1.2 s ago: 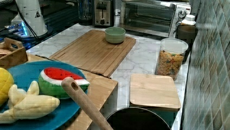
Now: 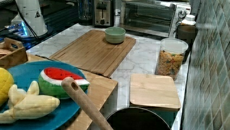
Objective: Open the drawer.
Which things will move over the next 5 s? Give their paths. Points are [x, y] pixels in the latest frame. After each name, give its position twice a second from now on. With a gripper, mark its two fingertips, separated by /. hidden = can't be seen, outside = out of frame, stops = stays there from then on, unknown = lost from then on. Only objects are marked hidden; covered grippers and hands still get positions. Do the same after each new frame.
wooden drawer with black handle: [53, 89] [53, 89] [53, 89] [53, 89] [53, 89] [53, 89] [53, 89] [53, 89] [53, 89] [53, 89] [58, 84]
black robot gripper: outside outside [91, 29]/[108, 24] [88, 35]/[105, 30] [84, 46]/[99, 39] [79, 53]/[95, 46] [74, 59]/[92, 52] [69, 66]/[88, 58] [65, 71]/[86, 63] [64, 74]/[85, 66] [71, 69]/[92, 62]

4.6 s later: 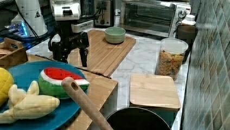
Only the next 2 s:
wooden drawer with black handle: [53, 89] [60, 82] [66, 75] [77, 66] [84, 59]
black robot gripper: [63, 74]/[85, 67] [73, 68]/[94, 61] [82, 61]/[102, 55] [93, 52]/[110, 47] [100, 45]/[113, 41]

